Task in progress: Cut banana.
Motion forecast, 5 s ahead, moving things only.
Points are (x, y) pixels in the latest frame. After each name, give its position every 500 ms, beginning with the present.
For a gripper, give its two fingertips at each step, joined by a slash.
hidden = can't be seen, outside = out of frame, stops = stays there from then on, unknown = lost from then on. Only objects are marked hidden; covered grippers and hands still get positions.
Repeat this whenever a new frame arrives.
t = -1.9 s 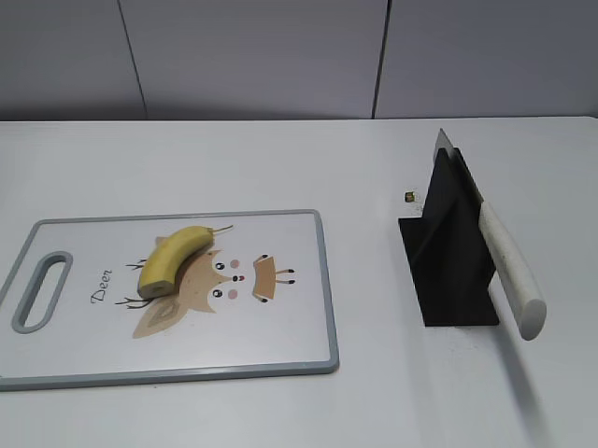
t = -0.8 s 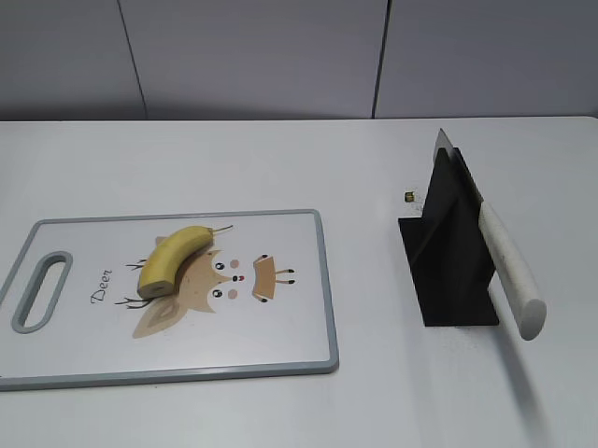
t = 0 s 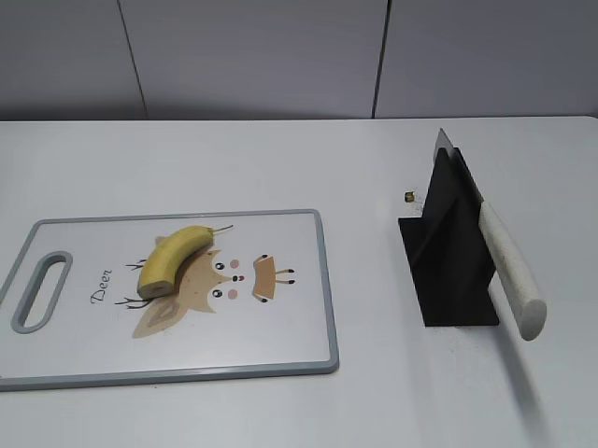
robot's right gripper: outside outside outside outside outside (563, 282)/outside (489, 250)/(560, 247) (473, 280)/(540, 275) (477, 298)/(526, 293) (478, 297)/(518, 294) (489, 305)/(508, 304)

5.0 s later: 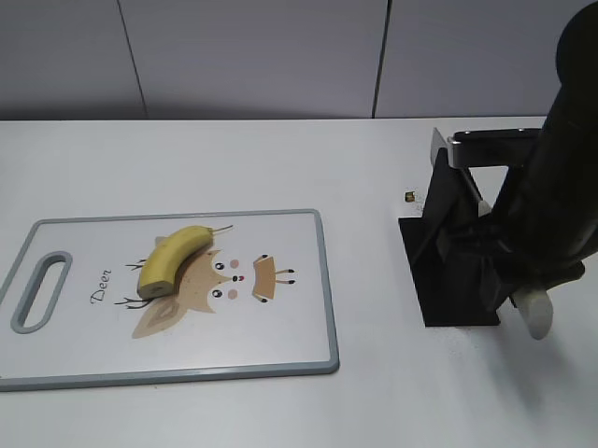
white-handled kitchen knife: (486, 225) (488, 221) (504, 201) (519, 180) (543, 157) (535, 119) (469, 92) (314, 146) (244, 156) (219, 148) (207, 156)
robot's left gripper: outside outside outside outside outside outside outside outside (3, 92)/(6, 166) (74, 137)/(74, 192) (85, 159)/(84, 202)
robot's right gripper: (487, 305)/(509, 304) (490, 294)/(510, 294) (502, 270)/(523, 270) (522, 240)/(544, 241) (548, 221)/(571, 223) (568, 187)/(589, 184) (532, 123)/(547, 113) (389, 161)/(392, 147) (320, 161)/(318, 148) (306, 162)/(305, 150) (289, 166)/(288, 154)

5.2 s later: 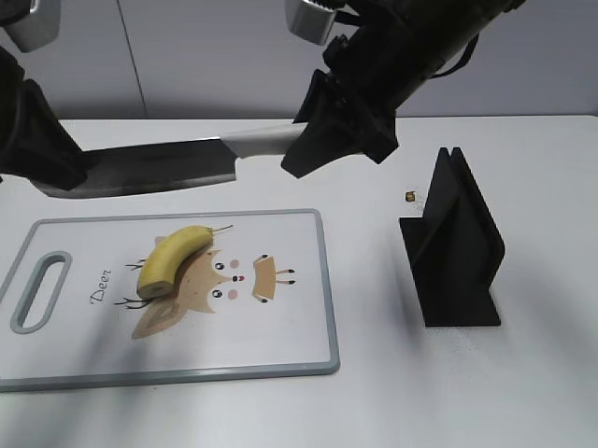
white-handled kitchen knife: (204, 159) (196, 165) (195, 210) (198, 243) (193, 238) (200, 258) (203, 267) (199, 236) (204, 208) (235, 188) (249, 160)
banana slice: (156, 287) (156, 287) (156, 287) (156, 287) (156, 287) (159, 287) (161, 287) (169, 297) (176, 305) stops
robot's left gripper: (85, 169)/(85, 190) (77, 184)/(77, 184) (88, 234)/(88, 234) (93, 273)/(93, 273) (92, 265)/(92, 266) (103, 289)/(103, 289) (109, 299)/(109, 300) (99, 268)/(99, 269) (85, 236)/(86, 240) (49, 151)/(74, 209) outside
robot's right gripper: (287, 169)/(286, 157) (278, 181)/(278, 169) (280, 226)/(280, 215) (280, 247)/(280, 235) (277, 245)/(278, 233) (280, 264)/(281, 252) (282, 277)/(283, 265) (281, 238)/(281, 225) (280, 212)/(280, 199) (300, 190)/(299, 179) (308, 162)/(311, 151)

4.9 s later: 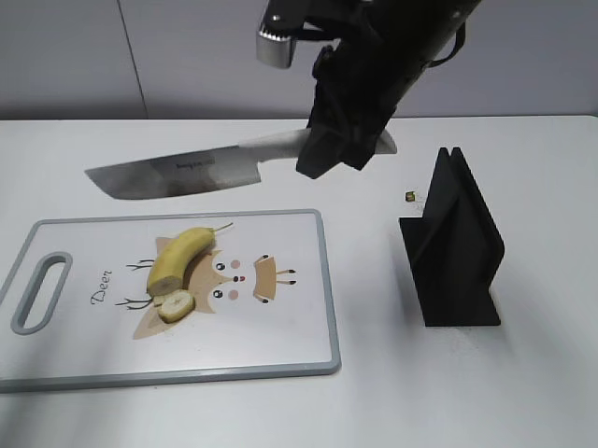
white-handled kitchen knife: (240, 163) (295, 143) (356, 144) (463, 111) (536, 101) (567, 110) (492, 161) (495, 157) (500, 140) (495, 145) (487, 164)
robot's right gripper: (304, 172)/(306, 160) (344, 158)/(353, 149) (375, 191)/(388, 185) (482, 145)/(501, 142) (581, 137)/outside (573, 154)/(596, 156) (493, 195)/(512, 194) (496, 192)/(516, 192) (495, 205)/(514, 205) (500, 163)/(520, 163) (486, 207)/(505, 206)

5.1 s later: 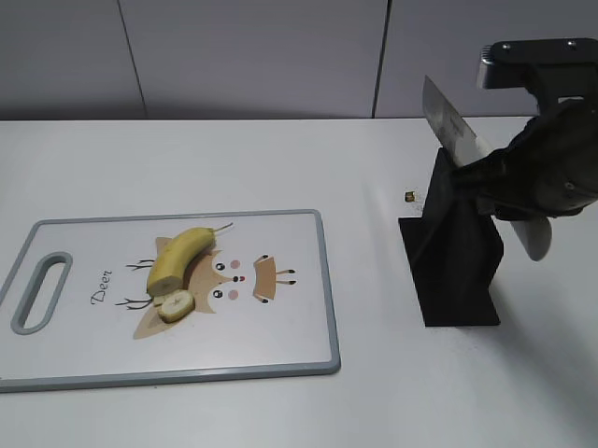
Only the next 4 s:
white-handled kitchen knife: (486, 167) (493, 173) (483, 206) (480, 216) stops
robot's right gripper: (486, 205)/(505, 204) (494, 202)/(513, 201) (484, 242)/(503, 243) (462, 237)/(536, 233) (552, 284)/outside outside outside stops

